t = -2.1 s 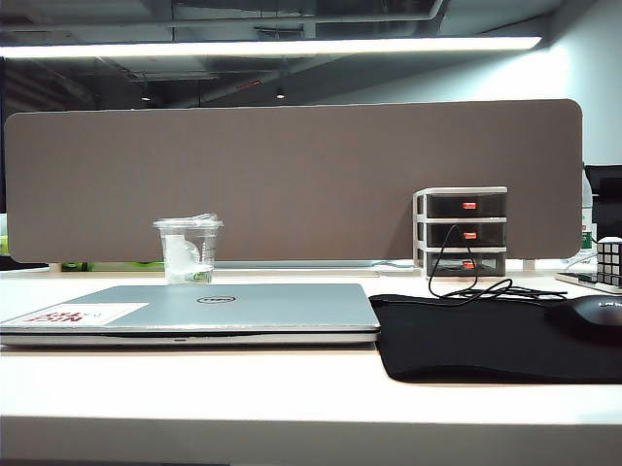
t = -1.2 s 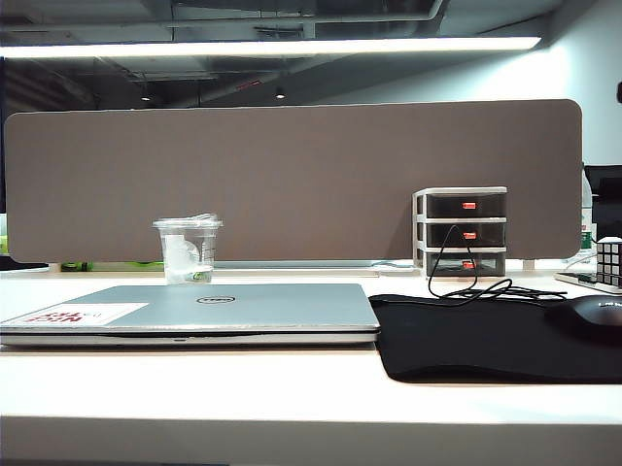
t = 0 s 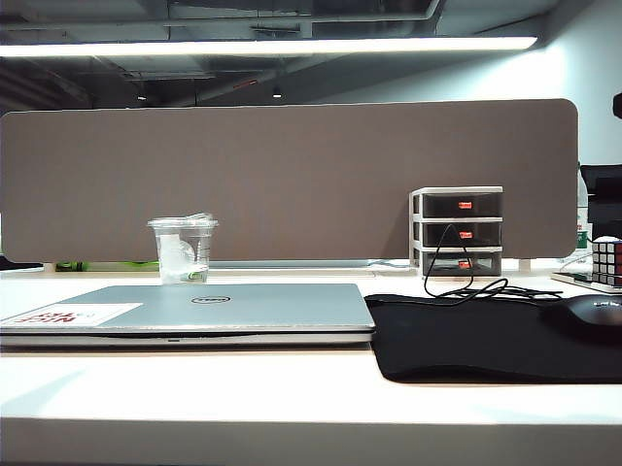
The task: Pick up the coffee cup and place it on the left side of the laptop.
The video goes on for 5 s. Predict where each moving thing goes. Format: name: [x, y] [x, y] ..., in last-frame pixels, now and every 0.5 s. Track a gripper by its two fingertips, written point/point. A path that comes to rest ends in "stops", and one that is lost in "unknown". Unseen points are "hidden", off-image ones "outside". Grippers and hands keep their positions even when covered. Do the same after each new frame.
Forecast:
clear plastic coffee cup with lid: [187, 250] [187, 250] [187, 250] [187, 250] [187, 250] [187, 250] [187, 250] [185, 250] [173, 246] [130, 235] [68, 223]
robot's left gripper: outside outside/[57, 88] [56, 158]/[109, 153] [108, 214]/[149, 212] [121, 237]/[161, 235] [148, 257]/[186, 255] [174, 250]/[210, 249] [177, 257]/[212, 257] [173, 255]/[203, 255] [137, 241]/[163, 237] [66, 229]/[96, 227]

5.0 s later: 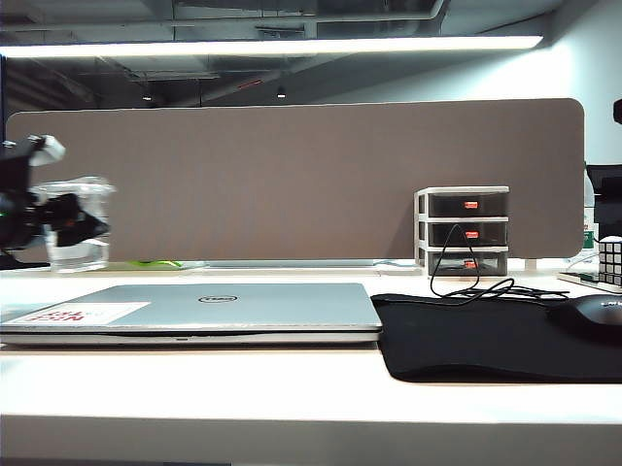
clear plastic coffee cup with lid: [75, 224] hidden hidden [1, 247] stops
robot's left gripper: [75, 230]/[104, 228] outside/[12, 253] outside outside/[2, 282] outside outside outside outside outside outside outside
robot's right gripper: outside [620, 108]/[620, 108] [620, 107]/[620, 107] [620, 107]/[620, 107] [619, 107]/[619, 107] [617, 103]/[617, 103] [616, 103]/[616, 103] [618, 104]/[618, 104] [620, 106]/[620, 106] outside outside

